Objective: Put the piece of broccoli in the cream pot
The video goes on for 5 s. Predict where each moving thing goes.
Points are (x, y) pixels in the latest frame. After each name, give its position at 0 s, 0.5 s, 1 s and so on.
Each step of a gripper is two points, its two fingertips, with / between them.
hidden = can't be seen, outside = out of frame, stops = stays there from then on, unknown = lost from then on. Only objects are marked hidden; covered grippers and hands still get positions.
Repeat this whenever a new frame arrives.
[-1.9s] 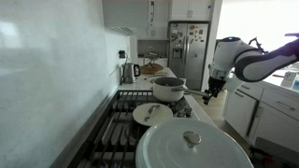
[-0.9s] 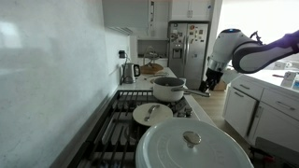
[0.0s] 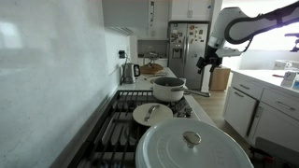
gripper: (210, 72)/(199, 73) (202, 68)/(191, 67) (195, 66)/(184, 65) (190, 67)/(180, 66) (188, 71)/(178, 69) (186, 75)/(177, 74) (184, 77)/(175, 78) (186, 80)/(177, 81) (187, 82)/(178, 83) (184, 84)/(175, 85) (182, 84)/(173, 85)

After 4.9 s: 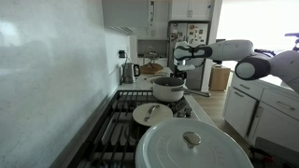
green broccoli piece: hidden hidden hidden hidden hidden hidden hidden hidden (177, 71) (178, 61) (180, 54)
gripper: (182, 84)/(173, 85) (182, 84)/(174, 85) (183, 85)/(174, 87) (181, 87)/(176, 88) (180, 87)/(178, 87) (179, 87)/(178, 87) (179, 86)/(178, 86) (178, 82)/(177, 82) (177, 73)/(176, 73) (178, 63)/(177, 63) (182, 55)/(181, 55)

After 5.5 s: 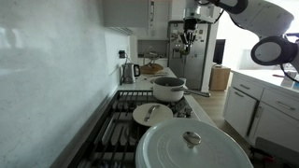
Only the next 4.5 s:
green broccoli piece: (185, 52) (185, 57) (180, 68) (176, 77) hidden hidden hidden hidden hidden hidden
gripper: (187, 51)/(186, 51) (188, 56)/(187, 56) (183, 67)/(182, 67) (179, 76)/(179, 77) (176, 80)/(175, 80) (177, 78)/(172, 79) (177, 72)/(169, 73) (182, 58)/(174, 58) (191, 45)/(182, 44) (201, 36)/(192, 33)

